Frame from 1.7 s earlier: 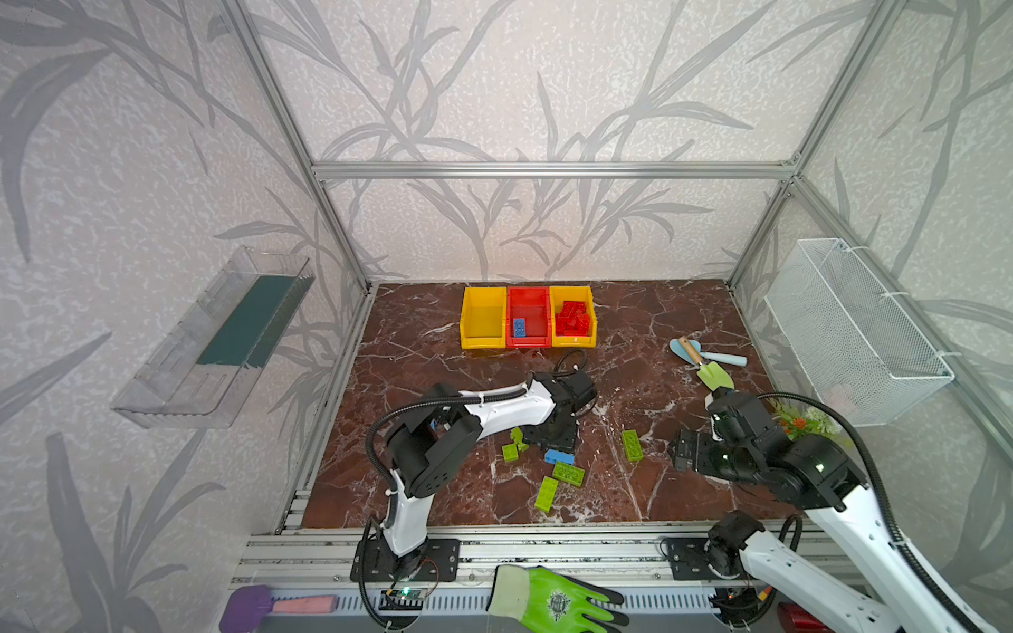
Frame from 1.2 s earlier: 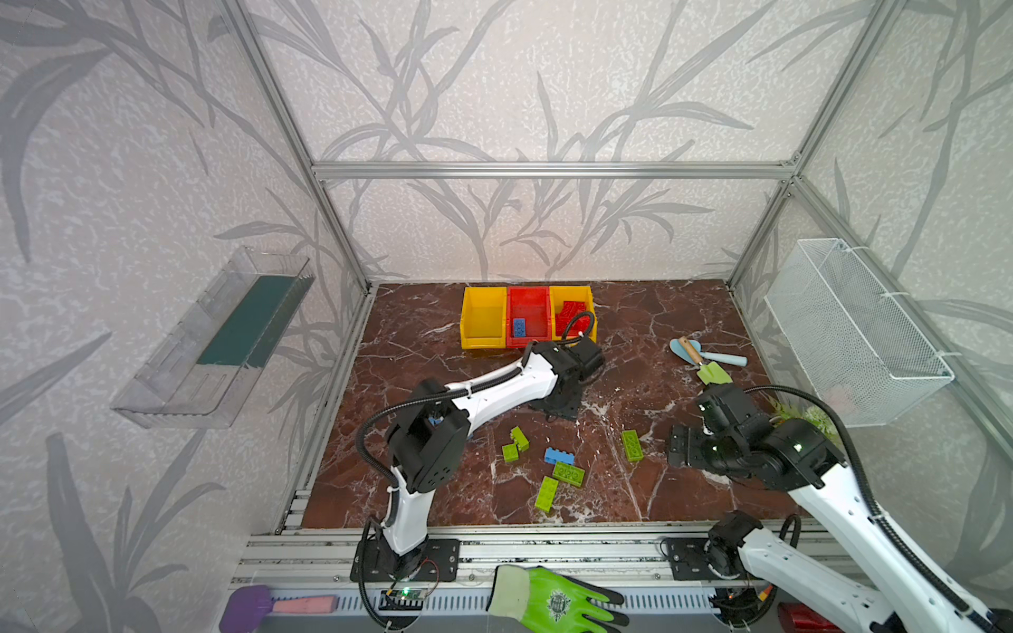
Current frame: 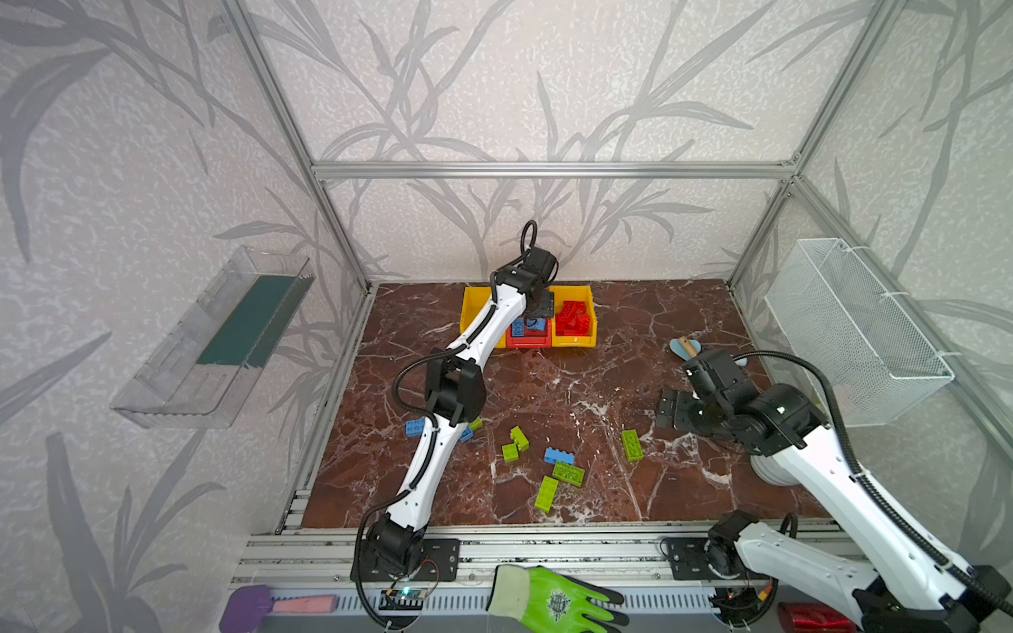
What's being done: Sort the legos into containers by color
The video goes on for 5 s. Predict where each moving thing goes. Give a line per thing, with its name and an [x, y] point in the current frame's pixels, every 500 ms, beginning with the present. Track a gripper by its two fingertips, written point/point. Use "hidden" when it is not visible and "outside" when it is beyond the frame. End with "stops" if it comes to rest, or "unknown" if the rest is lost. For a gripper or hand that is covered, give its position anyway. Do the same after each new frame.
long blue lego brick: [559, 457] [559, 457] [559, 457] hidden hidden hidden hidden hidden hidden [532, 315] [532, 312]
robot's left gripper: [515, 308]/[546, 309] [510, 345]/[543, 345] [521, 390]/[558, 393] [544, 437]/[583, 445] [542, 453]/[580, 461] [543, 456]/[577, 464] [541, 448]/[565, 453] [543, 371]/[568, 374] [520, 315]/[542, 317] [514, 309]/[548, 307] [503, 304]/[538, 300]
robot's right gripper: [657, 408]/[705, 419] [655, 404]/[703, 416] [650, 422]/[698, 429] [660, 454]/[706, 455] [666, 462]/[712, 461] [669, 464]/[715, 463] [668, 463]/[713, 462] [663, 455]/[708, 453] [642, 424]/[686, 424] [628, 370]/[669, 373] [619, 365]/[659, 368]

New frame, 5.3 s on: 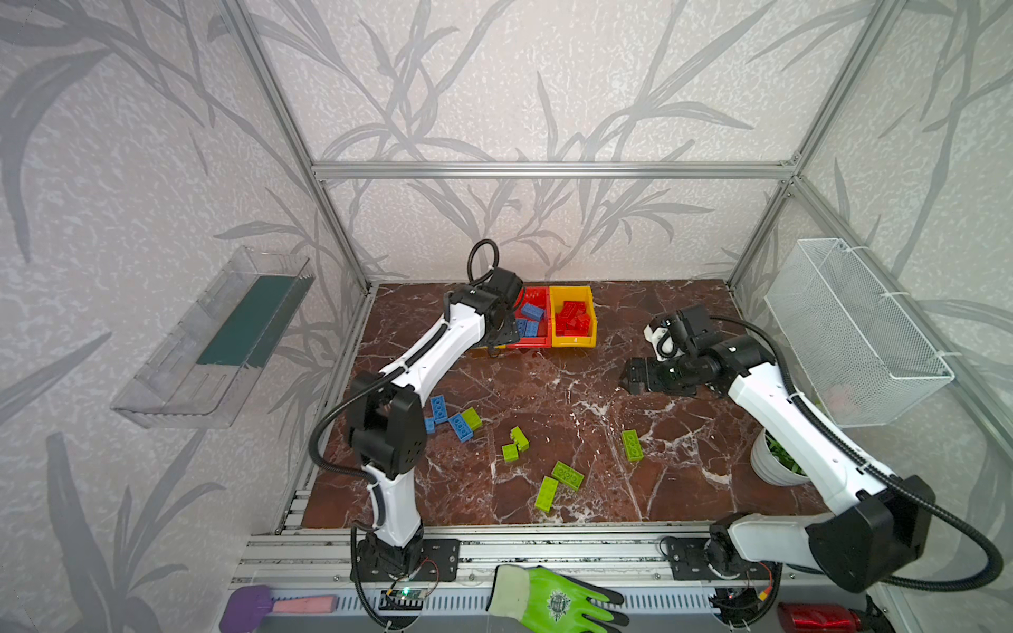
blue lego brick: [438, 408] [438, 408] [438, 408] [439, 408] [456, 389] [489, 351] hidden [524, 316] stops
robot's left gripper: [466, 342]/[504, 335] [425, 408]/[464, 395] [420, 410]/[454, 397] [432, 413]/[454, 406] [442, 407]/[452, 403] [496, 337]/[506, 335] [524, 308]/[534, 306] [510, 306]/[542, 299] [446, 372]/[480, 352] [409, 473]/[428, 436] [411, 464]/[425, 427]
robot's right gripper: [620, 382]/[658, 384] [620, 415]/[658, 411] [625, 423]/[664, 421] [622, 421]/[662, 420] [616, 411]/[656, 410] [618, 410]/[660, 407] [633, 397]/[677, 395] [638, 391]/[682, 392] [625, 403]/[664, 402] [612, 418]/[649, 412] [613, 417]/[651, 411]

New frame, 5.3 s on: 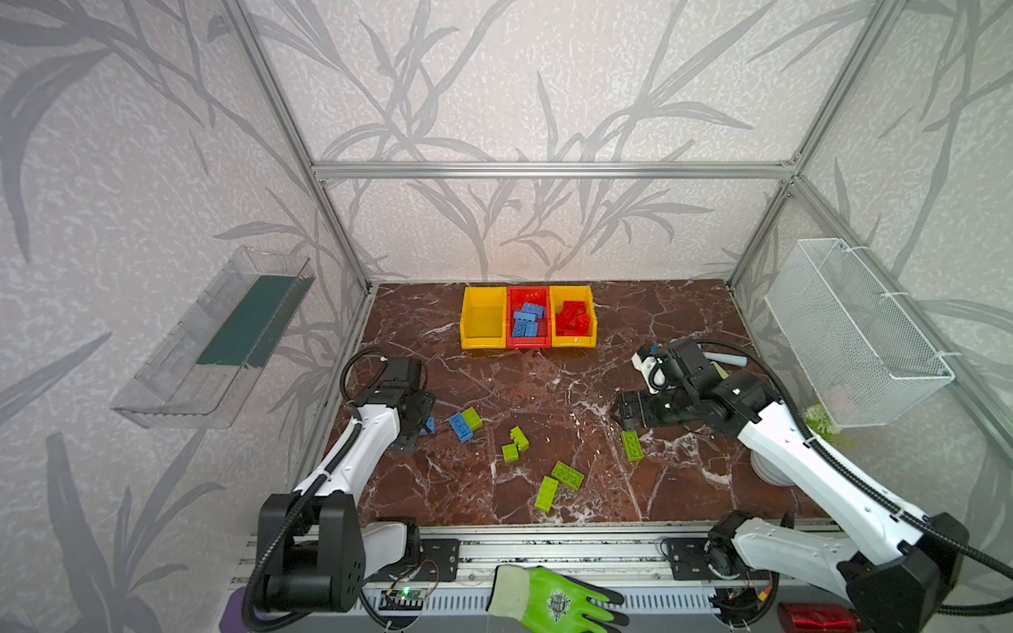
long blue lego brick: [419, 427] [419, 427] [419, 430] [444, 379] [507, 311] [519, 317] [527, 328] stops
robot's left gripper: [409, 442]/[423, 407] [414, 451]/[426, 418] [419, 439]/[423, 427] [438, 375]/[444, 365] [508, 300]/[517, 294] [516, 313]/[534, 300] [504, 320]/[527, 304] [437, 428]/[463, 406] [426, 479]/[451, 452] [444, 462]/[470, 441] [449, 454]/[475, 436]
robot's right gripper: [611, 415]/[649, 410] [600, 403]/[638, 398] [601, 396]/[638, 391] [608, 394]/[646, 391] [626, 392]/[667, 392] [645, 398]/[688, 399] [644, 400]/[688, 402] [635, 425]/[675, 425] [631, 440]/[669, 435] [642, 443]/[681, 441] [642, 443]/[683, 442]

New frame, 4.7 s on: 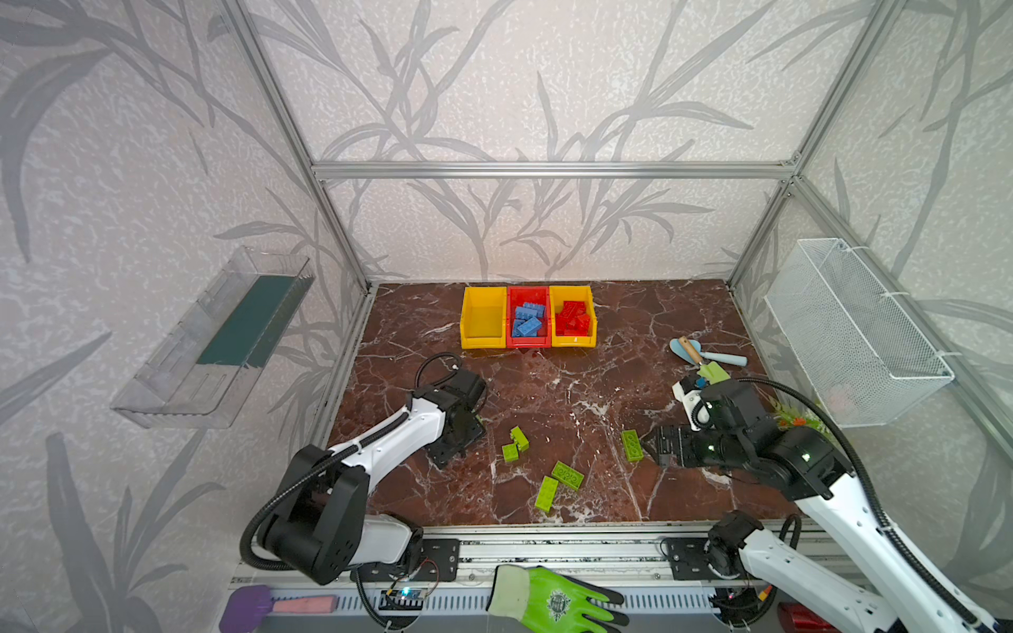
long blue lego brick: hidden hidden [461, 427] [457, 432] [483, 379] [515, 327] [533, 306] stops
robot's left gripper: [446, 458]/[473, 438] [451, 451]/[476, 434] [448, 442]/[473, 425] [450, 434]/[460, 427] [476, 375]/[486, 369] [518, 317]/[528, 313] [523, 308]/[548, 297] [491, 334]/[520, 322] [441, 428]/[472, 410] [435, 425]/[465, 408] [442, 416]/[470, 401]
robot's right gripper: [642, 443]/[683, 441] [643, 443]/[684, 442] [638, 441]/[680, 439] [628, 430]/[669, 427] [626, 419]/[667, 415] [635, 415]/[679, 412] [650, 407]/[696, 409] [648, 418]/[692, 420] [640, 438]/[681, 437] [624, 438]/[665, 435] [620, 429]/[661, 427]

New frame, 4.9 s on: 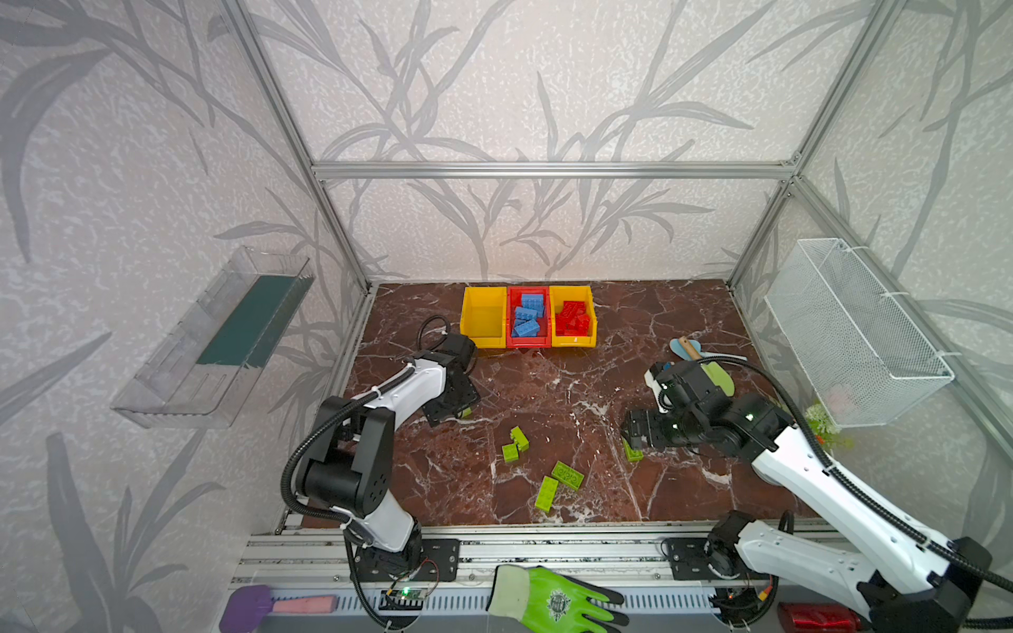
green lego brick: [461, 407] [461, 407] hidden hidden [488, 318] hidden [488, 318] stops
narrow green lego brick: [519, 438] [519, 438] [519, 438] [519, 438] [519, 438] [519, 438] [519, 438] [519, 438] [520, 435] [524, 421] [508, 363]
robot's left gripper: [439, 418]/[468, 403] [452, 416]/[466, 408] [458, 360]/[469, 356] [475, 314]/[493, 307] [473, 332]/[495, 322] [485, 405]/[510, 395] [492, 432]/[519, 421] [509, 434]/[534, 426] [516, 435]/[533, 430] [519, 436]/[527, 434] [495, 356]/[503, 354]
robot's right gripper: [621, 430]/[663, 428] [616, 425]/[658, 423] [612, 416]/[654, 411] [616, 401]/[659, 398] [620, 401]/[664, 398] [634, 435]/[675, 430] [640, 449]/[679, 444] [647, 455]/[687, 450] [648, 457]/[687, 452] [648, 455]/[688, 451] [632, 430]/[673, 426]

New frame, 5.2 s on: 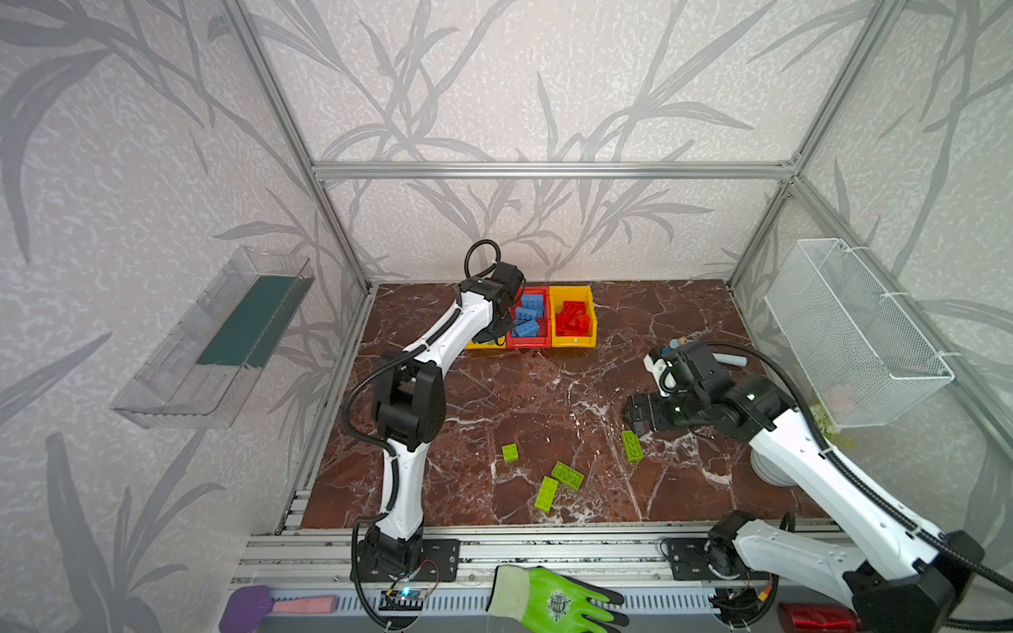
square green lego brick: [510, 453] [510, 453] [510, 453] [510, 453] hidden hidden hidden hidden hidden [480, 323] hidden
robot's left gripper: [485, 334]/[492, 332] [477, 317]/[495, 311] [471, 338]/[493, 330] [480, 416]/[506, 407] [488, 452]/[515, 443] [496, 455]/[522, 448] [504, 455]/[515, 453] [480, 370]/[491, 367] [473, 323]/[487, 318] [479, 327]/[501, 318] [486, 388]/[512, 385]
robot's right gripper: [622, 415]/[663, 411] [614, 379]/[655, 378] [611, 381]/[651, 382] [620, 422]/[660, 417] [634, 447]/[674, 442] [636, 448]/[677, 445] [637, 448]/[678, 445] [616, 423]/[657, 420] [592, 388]/[632, 386] [592, 378]/[633, 376] [611, 411]/[651, 406]

